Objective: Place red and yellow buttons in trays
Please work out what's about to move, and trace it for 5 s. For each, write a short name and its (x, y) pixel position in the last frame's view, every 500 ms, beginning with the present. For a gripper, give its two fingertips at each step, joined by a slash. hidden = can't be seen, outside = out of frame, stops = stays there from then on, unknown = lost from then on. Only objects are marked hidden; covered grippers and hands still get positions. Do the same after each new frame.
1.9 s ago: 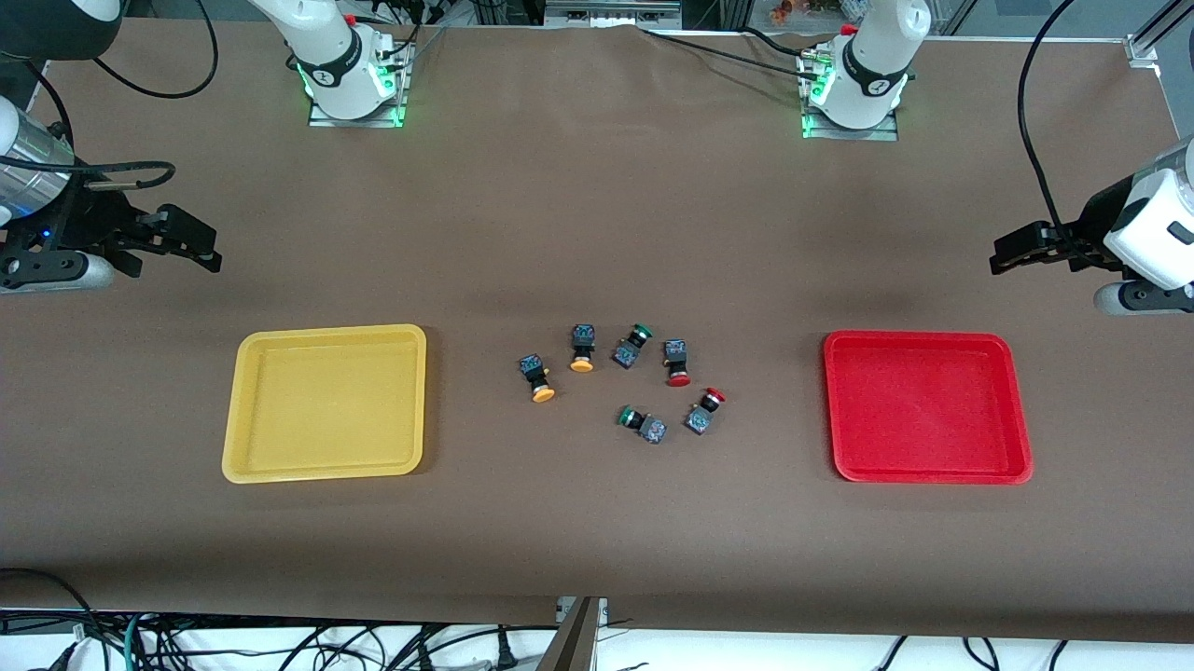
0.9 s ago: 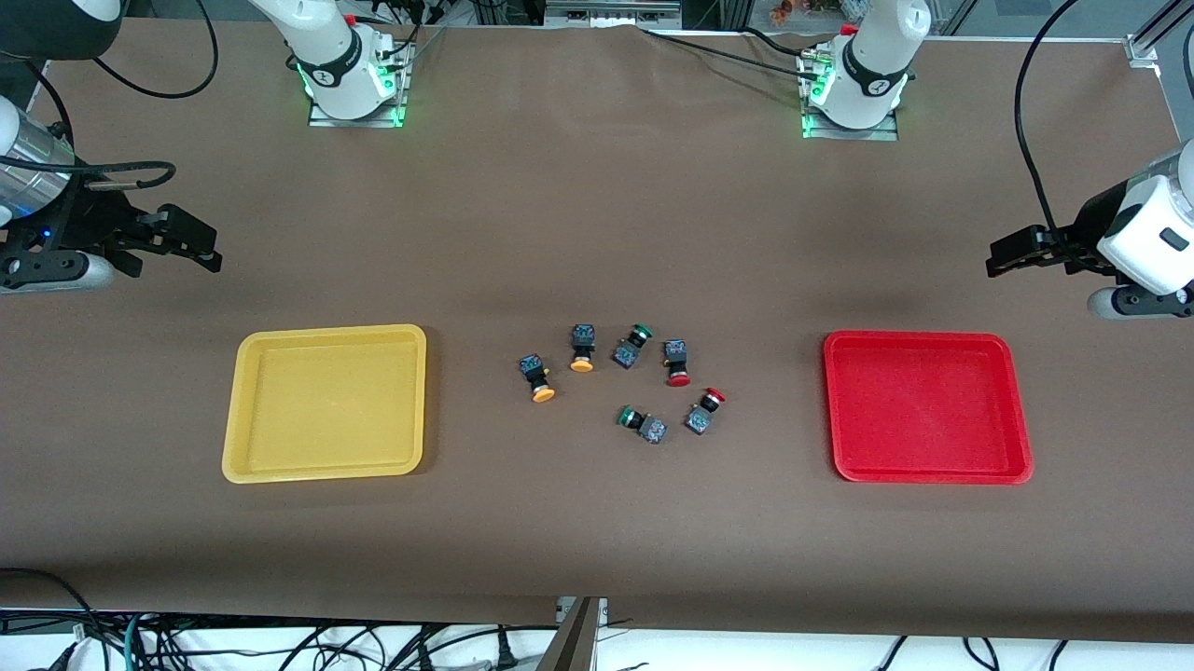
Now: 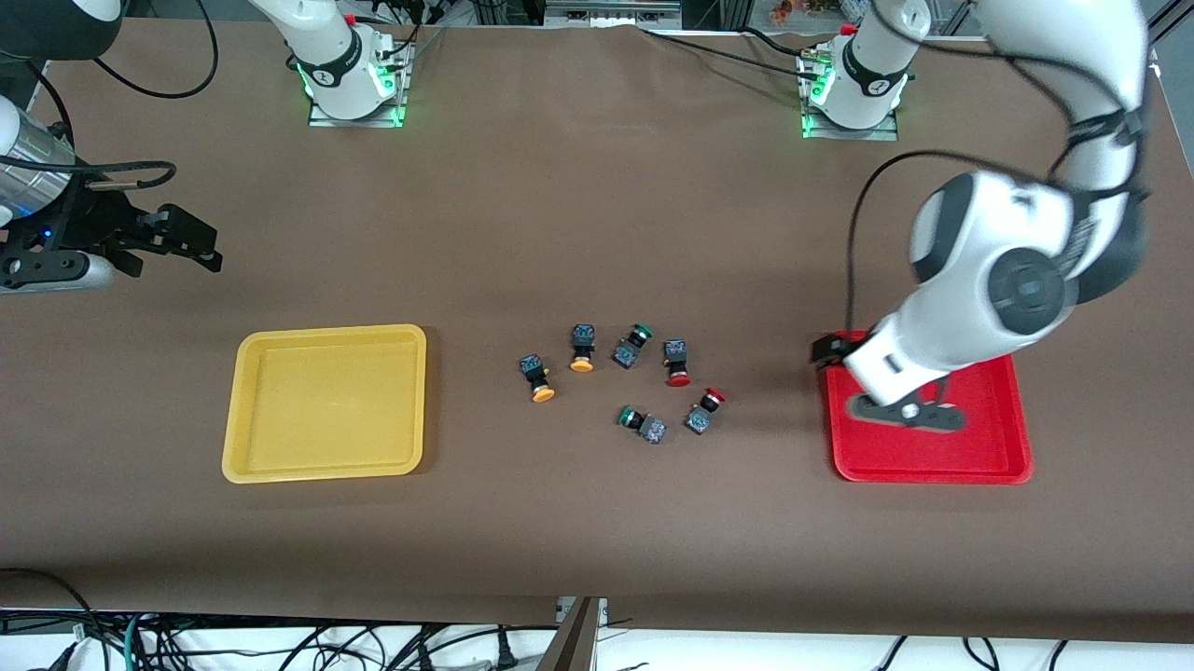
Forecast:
red push button: (703, 412) (703, 412) hidden hidden hidden hidden hidden (941, 401) (995, 372) (981, 368) (973, 367)
yellow push button: (535, 378) (535, 378) (535, 378) (535, 378) (535, 378) (535, 378) (535, 378) (535, 378) (535, 378) (484, 385) (380, 399)
robot's left gripper: (818, 365)/(880, 375) (725, 408)/(778, 423) (685, 410)/(735, 426) (676, 408)/(724, 424) (679, 413)/(719, 427) (687, 419)/(708, 426) (786, 449)/(809, 456) (936, 407)/(961, 413) (987, 381)/(1010, 383) (964, 374)/(985, 375) (963, 377)/(983, 376)
robot's right gripper: (144, 271)/(216, 266) (144, 271)/(217, 266) (149, 270)/(221, 266) (159, 273)/(231, 267) (219, 315)/(283, 308) (309, 335)/(364, 325) (446, 376)/(497, 360) (519, 391)/(565, 376) (509, 388)/(550, 375) (505, 389)/(526, 383) (358, 410)/(381, 402)

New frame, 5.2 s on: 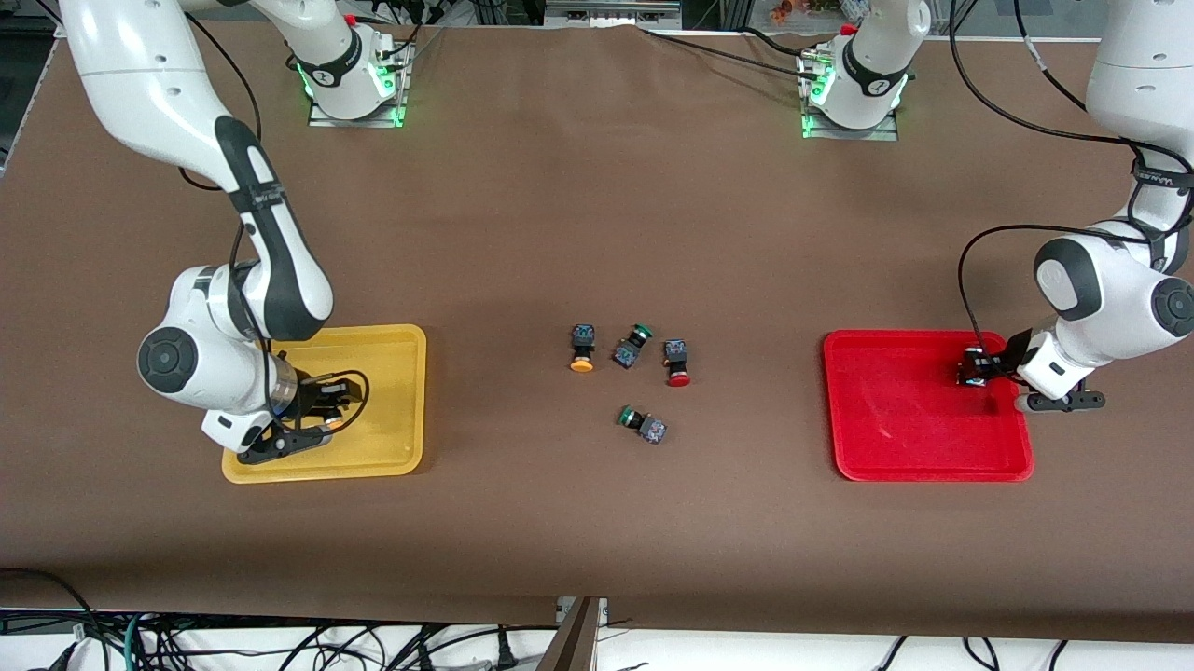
red push button: (675, 362) (675, 362) (675, 362) (675, 362) hidden hidden hidden (826, 382) (856, 379) (881, 376) (879, 376)
yellow push button: (582, 347) (582, 347) (582, 347) (582, 347) (582, 347) (582, 347) (568, 350) (456, 374) (387, 389) stops
robot's left gripper: (962, 377)/(983, 377) (955, 394)/(1000, 395) (816, 388)/(868, 397) (704, 363)/(754, 370) (661, 349)/(709, 352) (654, 353)/(701, 355) (665, 356)/(686, 356) (742, 378)/(764, 378) (868, 382)/(891, 383) (865, 368)/(886, 370) (862, 366)/(885, 367)
robot's right gripper: (327, 411)/(349, 405) (322, 420)/(368, 409) (440, 380)/(492, 381) (517, 358)/(564, 367) (549, 345)/(595, 356) (566, 336)/(605, 344) (564, 345)/(583, 349) (432, 370)/(454, 370) (378, 374)/(400, 373) (342, 385)/(394, 382) (299, 357)/(359, 352)

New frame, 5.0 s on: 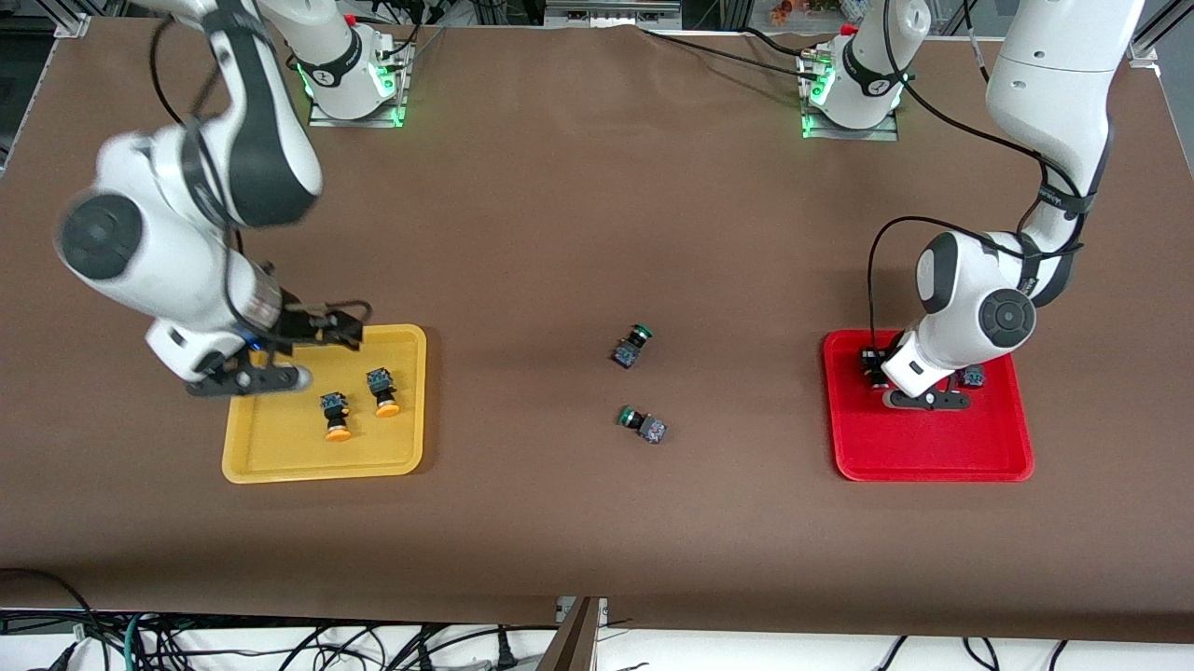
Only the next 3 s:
robot's left gripper: (863, 368)/(888, 369) (901, 389)/(957, 392) (958, 354)/(1025, 358) (1017, 291)/(1093, 296) (994, 256)/(1069, 256) (988, 259)/(1062, 258) (988, 268)/(1061, 267)
robot's right gripper: (291, 348)/(352, 343) (206, 261)/(274, 254) (177, 253)/(246, 244) (161, 253)/(233, 244) (146, 271)/(226, 262) stops

